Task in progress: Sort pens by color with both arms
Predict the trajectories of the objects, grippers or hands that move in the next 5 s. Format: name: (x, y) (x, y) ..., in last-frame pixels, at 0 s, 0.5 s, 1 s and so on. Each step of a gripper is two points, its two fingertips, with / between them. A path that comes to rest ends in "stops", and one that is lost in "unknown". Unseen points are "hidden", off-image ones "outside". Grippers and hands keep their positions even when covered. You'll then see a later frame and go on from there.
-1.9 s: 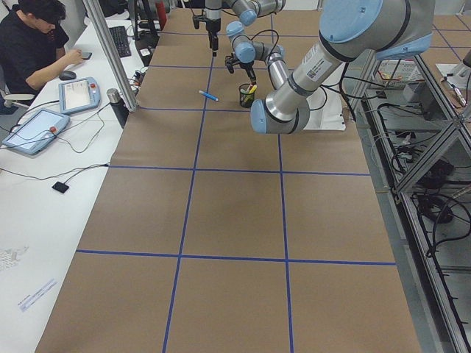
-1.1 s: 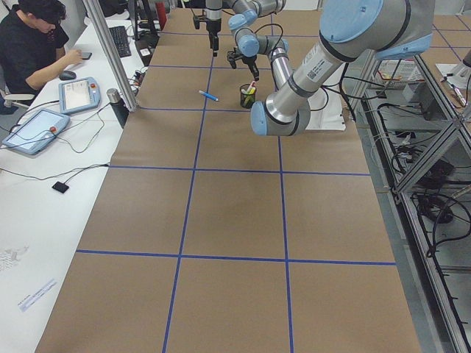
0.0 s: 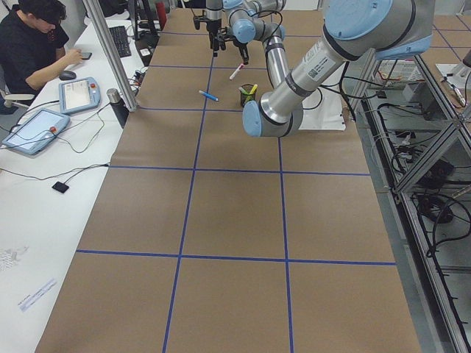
white marker with red cap: (236, 71) (216, 79) (196, 87) (194, 95) (201, 102) (205, 106) stops
robot's left gripper: (246, 65)/(246, 63) (222, 68)/(222, 65) (202, 83)/(202, 80) (202, 95)/(202, 92) (207, 98)/(208, 95) (208, 99)/(209, 92) (205, 100)/(206, 92) (211, 106)/(213, 98) (214, 110)/(215, 102) stops
robot's right gripper: (215, 58)/(213, 51) (216, 58)/(213, 51) (217, 60)/(214, 52) (218, 60)/(215, 53) (218, 60)/(215, 53) (218, 60)/(215, 53) (218, 64)/(216, 57) (225, 75)/(223, 67) (230, 84)/(228, 77) (235, 91)/(233, 83) (234, 91)/(232, 84)

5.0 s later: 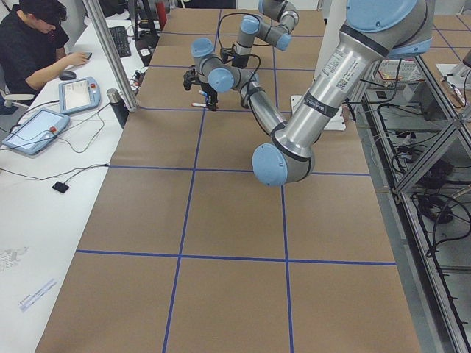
robot's right gripper: (234, 91)/(232, 84) (233, 91)/(231, 83) (236, 93)/(233, 86) (238, 93)/(235, 86) (239, 94)/(237, 88) (239, 93)/(237, 89) (240, 92)/(238, 90) (240, 92)/(238, 90) (240, 92)/(239, 90) (240, 87)/(239, 86) (234, 79)/(233, 77)

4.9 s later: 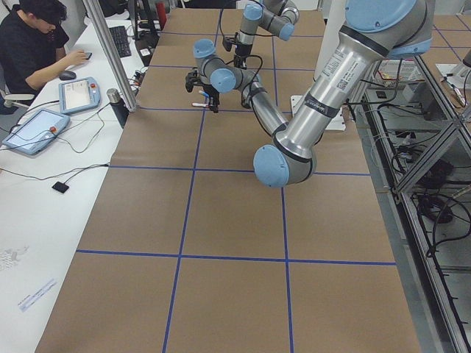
green highlighter pen: hidden hidden hidden hidden hidden hidden (203, 95) (203, 98) (204, 102) (203, 106) (201, 111)
robot's right gripper: (236, 81)/(235, 79) (229, 72)/(228, 71) (218, 72)/(217, 70) (205, 74)/(205, 72) (195, 80)/(195, 78) (193, 86)/(193, 84) (191, 91)/(191, 90) (189, 95)/(190, 93) (192, 99)/(192, 97) (193, 100)/(193, 98) (194, 100)/(194, 93)

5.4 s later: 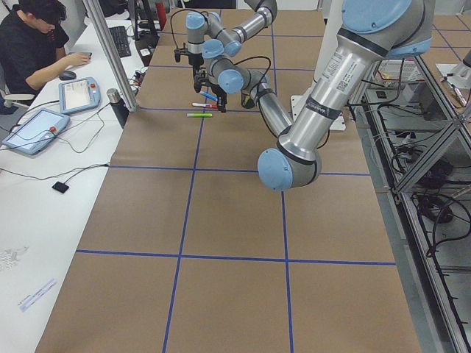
robot's left gripper: (224, 112)/(225, 104) (231, 104)/(231, 97) (242, 93)/(240, 86) (246, 85)/(243, 79) (249, 86)/(246, 81) (252, 85)/(248, 80) (251, 85)/(247, 81) (254, 87)/(250, 83) stops
robot's right gripper: (197, 90)/(197, 84) (201, 70)/(199, 65) (205, 58)/(202, 52) (207, 49)/(203, 43) (208, 45)/(205, 39) (209, 42)/(205, 36) stops

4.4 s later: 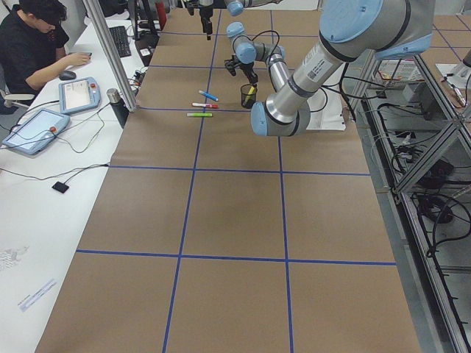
yellow highlighter pen: (249, 94) (249, 94) (249, 94) (249, 94) (249, 94) (249, 94) (249, 92) (247, 85) (244, 77) (224, 82) (197, 92)
robot's left gripper: (256, 88)/(252, 84) (255, 88)/(252, 84) (255, 88)/(252, 85) (256, 88)/(253, 85) (256, 88)/(253, 85) (255, 88)/(254, 86) (256, 86)/(254, 84) (257, 79)/(255, 77) (255, 69)/(254, 67) (235, 69)/(234, 67) (207, 83)/(207, 80)

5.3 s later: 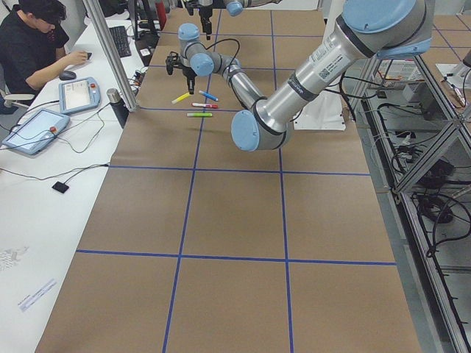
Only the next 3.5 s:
yellow highlighter pen: (181, 98) (185, 106) (190, 115) (194, 122) stops
robot's left gripper: (192, 95)/(192, 92) (186, 114)/(187, 112) (197, 117)/(197, 115) (199, 116)/(200, 112) (195, 117)/(198, 106) (179, 135)/(186, 121) (184, 170)/(191, 151) (199, 208)/(206, 186)
robot's right gripper: (209, 41)/(205, 35) (209, 42)/(205, 35) (209, 42)/(206, 35) (210, 42)/(206, 35) (207, 38)/(204, 32) (203, 23)/(200, 17) (207, 10)/(205, 5) (216, 7)/(215, 3)

